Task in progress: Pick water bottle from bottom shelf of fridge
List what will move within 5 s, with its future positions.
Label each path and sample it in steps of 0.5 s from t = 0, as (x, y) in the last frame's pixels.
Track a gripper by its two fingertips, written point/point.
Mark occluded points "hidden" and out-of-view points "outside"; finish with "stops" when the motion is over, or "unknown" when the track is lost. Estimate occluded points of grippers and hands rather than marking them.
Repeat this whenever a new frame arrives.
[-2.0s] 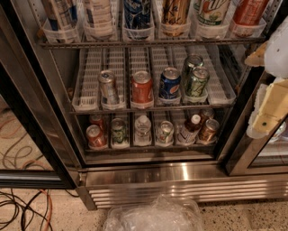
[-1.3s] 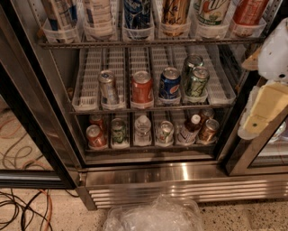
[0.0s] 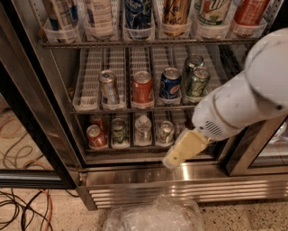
robot gripper: (165, 165)/(197, 108) (132, 188)/(168, 144) (118, 191)/(161, 158) (113, 185)/(160, 162) (114, 184)/(165, 166) (114, 183)/(170, 171) (109, 170)/(164, 161) (111, 165)/(166, 158) (113, 160)/(169, 156) (107, 162)/(160, 162) (108, 155)/(159, 159)

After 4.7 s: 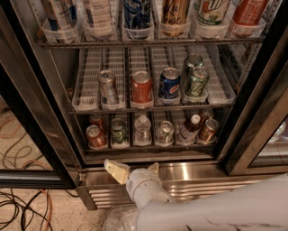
robot gripper: (105, 161)/(157, 163) (110, 151)/(160, 157) (114, 145)/(163, 153) (116, 141)/(164, 151) (116, 139)/(162, 151) (119, 142)/(164, 155) (119, 145)/(159, 154) (120, 147)/(154, 153) (122, 147)/(153, 152) (123, 143)/(154, 147) (123, 139)/(155, 144)

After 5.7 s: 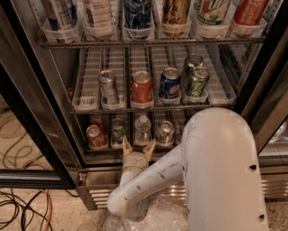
robot gripper: (125, 136)/(155, 139) (126, 133)/(155, 136) (128, 130)/(156, 133) (129, 127)/(156, 130) (130, 125)/(157, 129) (132, 126)/(153, 128) (133, 126)/(151, 128) (135, 126)/(154, 128) (136, 125)/(155, 127) (136, 125)/(156, 128) (138, 126)/(157, 129)

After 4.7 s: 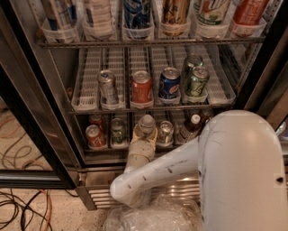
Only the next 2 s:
clear water bottle: (146, 128) (148, 129) (151, 131) stops
robot gripper: (136, 125)/(156, 128) (139, 126)/(158, 129) (141, 128)/(161, 131) stops

